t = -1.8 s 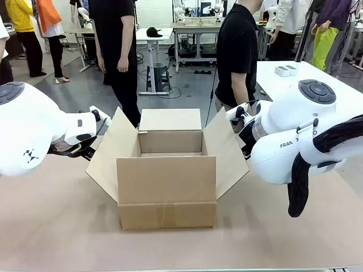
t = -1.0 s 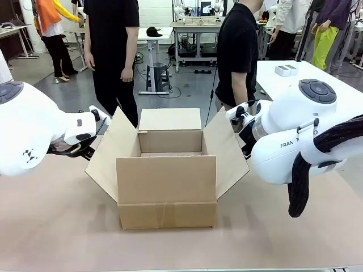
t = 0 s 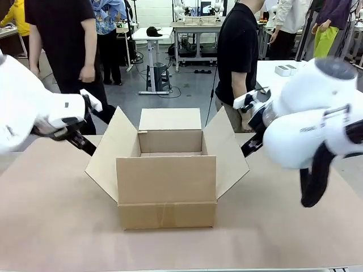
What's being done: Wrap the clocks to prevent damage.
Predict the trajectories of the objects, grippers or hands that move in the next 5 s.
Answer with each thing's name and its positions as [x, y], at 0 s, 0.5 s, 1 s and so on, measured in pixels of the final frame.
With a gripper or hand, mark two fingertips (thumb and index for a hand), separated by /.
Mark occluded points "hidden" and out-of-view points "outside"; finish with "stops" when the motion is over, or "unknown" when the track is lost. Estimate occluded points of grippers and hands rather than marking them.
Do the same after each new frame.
small white clock: [290, 70] [290, 70] [290, 70] [290, 70] [290, 70] [290, 70] [293, 69] [303, 74] [312, 86] stops
hand on the left: [252, 125]/[250, 130] [258, 123]/[255, 127] [258, 122]/[256, 126] [257, 114]/[253, 118] [278, 85]/[277, 88] [295, 68]/[298, 69] [297, 68]/[301, 68] [307, 73]/[313, 73] [313, 86]/[320, 87] [301, 71]/[307, 71] [292, 71]/[296, 72]
hand on the right: outside outside outside outside outside outside [285, 61]/[290, 60] [292, 66]/[298, 65] [299, 76]/[305, 76] [283, 64]/[289, 62] [281, 66]/[286, 65]
robot's left gripper: [97, 157]/[79, 144] [63, 113]/[44, 98] [64, 116]/[45, 101] [58, 113]/[52, 100] [29, 103]/[38, 91] [21, 103]/[30, 90] [22, 104]/[30, 92] [22, 104]/[30, 92] [27, 103]/[32, 95] [26, 101]/[31, 94] [28, 97]/[28, 96]
robot's right gripper: [260, 143]/[241, 157] [308, 108]/[284, 125] [305, 110]/[281, 126] [293, 109]/[285, 126] [311, 92]/[313, 104] [319, 95]/[318, 105] [320, 92]/[319, 102] [320, 93]/[320, 103] [318, 95]/[317, 103] [315, 100]/[315, 102] [316, 102]/[316, 103]

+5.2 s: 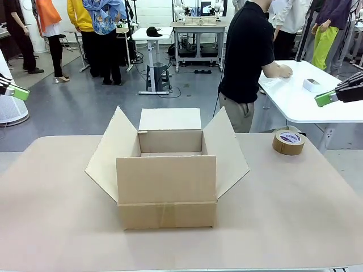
small white clock: [282, 71] [295, 78] [303, 87] hidden [303, 87] [303, 87] [303, 87] hidden hidden hidden hidden
hand on the left: [288, 70]/[292, 72] [303, 76]/[309, 78] [305, 86]/[311, 87] [305, 85]/[311, 87] [340, 92]/[346, 94] [354, 93]/[358, 97] [357, 94]/[359, 98] [339, 96]/[342, 100] [325, 97]/[328, 100] outside outside
hand on the right: [280, 67]/[285, 67] [285, 71]/[291, 70] [290, 78]/[296, 77] [291, 78]/[297, 77] outside outside outside outside outside outside outside
robot's left gripper: [28, 96]/[28, 96] [28, 97]/[28, 97] [47, 89]/[47, 89] [81, 90]/[81, 90] [82, 102]/[82, 102] [94, 105]/[94, 105] [124, 115]/[123, 115] [124, 135]/[124, 135] [108, 145]/[108, 145] [105, 159]/[105, 159] [109, 158]/[108, 158]
robot's right gripper: [317, 102]/[317, 103] [318, 103]/[318, 103] [301, 100]/[301, 100] [255, 93]/[255, 93] [254, 102]/[254, 102] [238, 108]/[238, 108] [216, 120]/[215, 120] [225, 133]/[225, 133] [234, 151]/[234, 151] [241, 165]/[241, 165] [240, 165]/[240, 165]

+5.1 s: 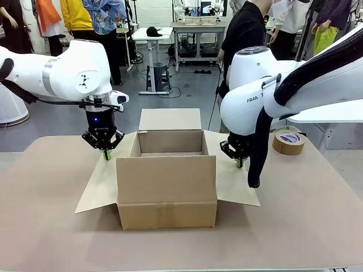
hand on the right: outside [281, 63]/[286, 60] [287, 71]/[292, 70] outside outside outside outside outside outside outside outside

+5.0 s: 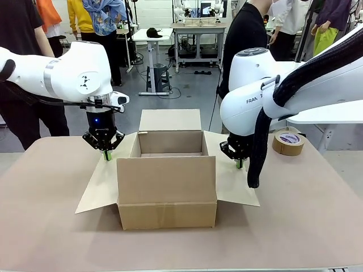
clear bubble wrap: hidden hidden hidden hidden hidden hidden hidden hidden hidden [211, 91] [181, 110]
hand on the left: outside outside outside outside outside outside outside outside [227, 85]/[227, 92] [198, 80]/[194, 89] [168, 101]/[159, 110]

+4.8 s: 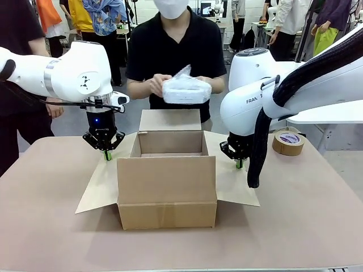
clear bubble wrap: [187, 89] [172, 141] [171, 155] [172, 159] stops
hand on the left: [171, 77]/[166, 87] [162, 137]/[149, 145] [151, 137]/[141, 144] [139, 122]/[136, 129] [140, 133]/[136, 139] [140, 134]/[136, 141] [145, 130]/[142, 137] [152, 125]/[149, 133] [149, 126]/[145, 131] [147, 127]/[142, 129] [158, 129]/[144, 134]
hand on the right: [196, 78]/[201, 85] [182, 138]/[194, 144] [195, 136]/[204, 140] [214, 118]/[217, 122] [208, 133]/[211, 138] [208, 134]/[210, 140] [210, 131]/[213, 137] [213, 127]/[216, 134] [193, 125]/[199, 130] [174, 123]/[181, 126] [175, 130]/[181, 140]
robot's left gripper: [108, 159]/[108, 159] [108, 159]/[108, 159] [108, 159]/[108, 159] [108, 159]/[108, 159] [108, 159]/[108, 159] [104, 145]/[103, 145] [64, 119]/[63, 119] [64, 127]/[64, 127] stops
robot's right gripper: [240, 166]/[240, 166] [240, 166]/[240, 166] [240, 166]/[240, 166] [240, 166]/[240, 166] [240, 166]/[240, 166] [250, 156]/[250, 156] [313, 133]/[313, 133] [319, 138]/[319, 138] stops

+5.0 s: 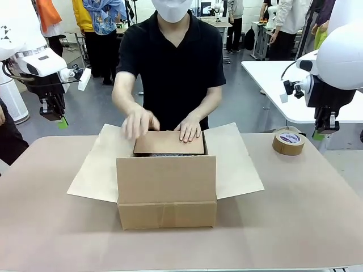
hand on the left: [158, 129]/[144, 134] [159, 151]/[145, 169] [161, 157]/[145, 173] [160, 158]/[145, 173] [159, 159]/[146, 173] [159, 160]/[146, 173] [159, 161]/[146, 174] [159, 162]/[146, 174] [159, 162]/[146, 174] [158, 158]/[147, 170] [157, 142]/[149, 151]
hand on the right: [175, 130]/[181, 140] [176, 130]/[181, 141] [187, 112]/[185, 116] outside outside outside outside outside [209, 133]/[212, 138] stops
robot's right gripper: [318, 138]/[318, 138] [318, 138]/[318, 138] [299, 134]/[299, 134] [275, 153]/[275, 153] [271, 156]/[271, 156] [251, 162]/[251, 162] [236, 153]/[236, 153] [218, 144]/[218, 144] [197, 147]/[197, 147] [195, 156]/[195, 156] [195, 155]/[195, 156]

